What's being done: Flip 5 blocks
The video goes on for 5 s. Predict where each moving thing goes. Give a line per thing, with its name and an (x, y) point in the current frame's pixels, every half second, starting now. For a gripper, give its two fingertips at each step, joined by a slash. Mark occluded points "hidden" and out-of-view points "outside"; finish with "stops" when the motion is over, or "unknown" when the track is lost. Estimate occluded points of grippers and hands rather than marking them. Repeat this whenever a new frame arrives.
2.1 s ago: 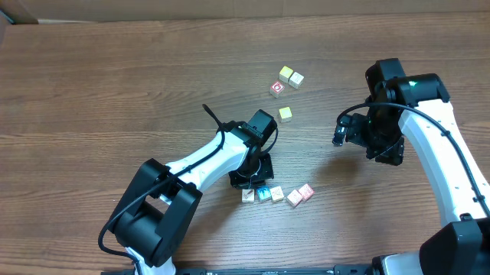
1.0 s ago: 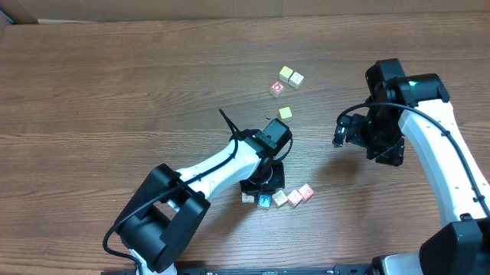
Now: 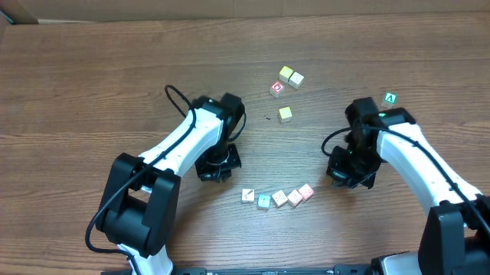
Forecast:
red M block: (305, 192) (305, 192) (305, 192) (305, 194) (305, 197) (302, 199) stops
robot's left gripper: (220, 182)/(220, 182) (228, 190)/(228, 190) (238, 195)/(238, 195) (242, 201)/(243, 201) (242, 201)/(242, 201) (242, 201)/(242, 201) (237, 197)/(238, 197) (240, 178)/(244, 178) (251, 190)/(251, 190) (250, 192)/(250, 192) (251, 194)/(252, 194)
robot's right gripper: (336, 192)/(336, 192) (325, 188)/(325, 188) (325, 196)/(325, 196) (318, 201)/(318, 201) (320, 207)/(320, 207) (315, 211)/(315, 211) (319, 185)/(319, 185) (297, 197)/(297, 197) (288, 204)/(288, 204) stops

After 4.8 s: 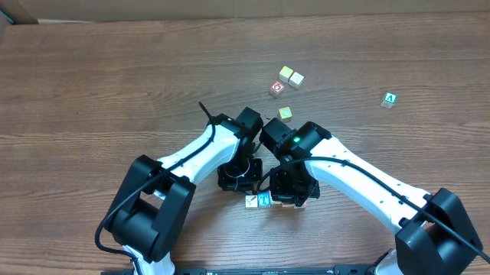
robot's left gripper: (251, 194)/(251, 194) (242, 186)/(242, 186) (218, 179)/(218, 179) (218, 178)/(218, 178) (218, 178)/(218, 178) (218, 179)/(218, 179) (224, 192)/(224, 192) (229, 206)/(229, 206) (236, 210)/(236, 210) (237, 209)/(237, 209) (239, 206)/(239, 206)
robot's right gripper: (288, 204)/(288, 204) (285, 200)/(285, 200) (283, 175)/(283, 175) (281, 186)/(281, 186) (276, 196)/(276, 196) (289, 167)/(289, 167) (332, 182)/(332, 182) (328, 209)/(328, 209) (315, 208)/(315, 208) (312, 211)/(312, 211) (311, 212)/(311, 212)

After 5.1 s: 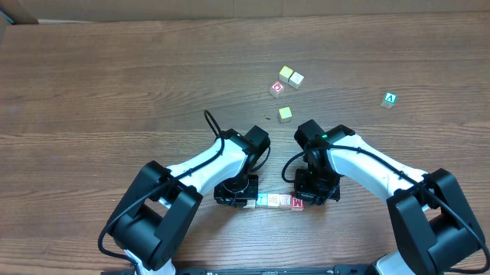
white block with tool picture: (250, 202) (249, 202) (247, 202) (247, 201) (247, 202) (247, 202) (247, 200) (247, 197) (245, 192) (244, 189) (244, 187)
blue letter block: (262, 200) (261, 200) (260, 200) (259, 200) (259, 201) (260, 201) (260, 200) (259, 199) (257, 195) (255, 193) (254, 191)
pink-red letter block: (285, 201) (285, 201) (283, 202) (283, 202) (283, 202) (283, 203) (283, 204) (281, 204) (278, 204) stops
red M block: (297, 203) (297, 203) (296, 204) (295, 205) (295, 205) (295, 206) (295, 207) (293, 208) (289, 210) (286, 211) (284, 211)
robot's left gripper: (238, 205)/(238, 205) (235, 201)/(236, 201) (236, 189)/(236, 189) (234, 190)/(234, 190) (237, 200)/(237, 200) (238, 200)/(239, 200) (239, 198)/(239, 198) (239, 190)/(239, 190) (238, 185)/(238, 185) (237, 179)/(238, 179) (239, 175)/(239, 175)
robot's right gripper: (310, 212)/(310, 212) (310, 212)/(310, 212) (309, 215)/(309, 215) (308, 215)/(308, 215) (308, 215)/(308, 215) (309, 216)/(309, 216) (308, 218)/(308, 218) (306, 219)/(306, 219) (303, 222)/(303, 222) (299, 223)/(299, 223) (296, 223)/(296, 223)

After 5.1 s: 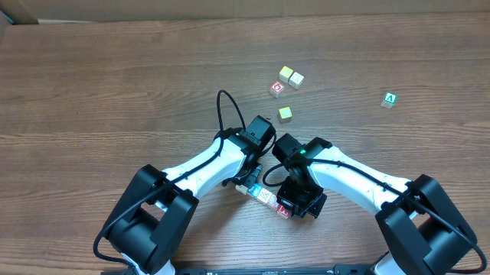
white patterned block: (264, 197) (263, 196) (259, 197) (255, 199) stops
pink-red letter block: (274, 203) (273, 202) (267, 205) (261, 209) (256, 211) stops
red M block: (284, 211) (282, 212) (276, 215) (270, 220) (266, 222) stops
robot's left gripper: (239, 174)/(239, 174) (240, 171)/(240, 171) (241, 168)/(241, 168) (242, 165)/(242, 165) (242, 164)/(242, 164) (242, 164)/(242, 164) (230, 157)/(231, 157) stops
robot's right gripper: (296, 223)/(296, 223) (294, 224)/(294, 224) (287, 228)/(287, 228) (281, 227)/(281, 227) (281, 226)/(281, 226) (288, 224)/(288, 224) (295, 229)/(296, 229) (286, 241)/(286, 241) (274, 240)/(274, 240) (275, 245)/(275, 245) (270, 238)/(270, 238)

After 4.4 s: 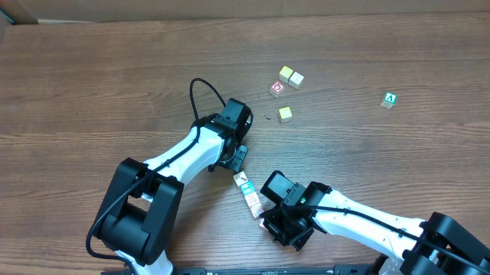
red M block: (266, 222) (265, 222) (263, 222) (261, 220) (259, 218) (258, 218) (258, 217) (258, 217) (257, 217) (256, 218) (253, 221)
robot's left gripper: (229, 157)/(229, 157) (229, 157)/(229, 157) (229, 160)/(230, 160) (231, 164)/(231, 164) (232, 166)/(232, 166) (234, 164)/(234, 164) (235, 164)/(235, 164) (239, 161)/(239, 161) (239, 161)/(239, 161) (245, 163)/(245, 163) (247, 162)/(247, 162)
robot's right gripper: (276, 246)/(276, 246) (270, 238)/(270, 238) (270, 237)/(270, 237) (268, 234)/(268, 234) (266, 231)/(266, 231) stops

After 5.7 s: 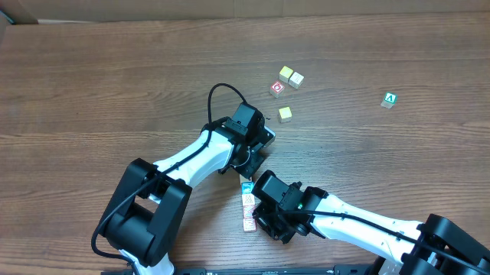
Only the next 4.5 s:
robot's left gripper: (252, 164)/(252, 164) (241, 154)/(241, 154) (203, 121)/(204, 121) (177, 105)/(177, 105) (148, 163)/(154, 162) (129, 166)/(182, 162) (129, 167)/(182, 163) (143, 137)/(191, 124) (171, 97)/(210, 104) (141, 147)/(177, 149)
robot's right gripper: (263, 230)/(263, 230) (271, 229)/(271, 229) (320, 178)/(320, 178) (372, 86)/(376, 87) (363, 49)/(416, 60) stops

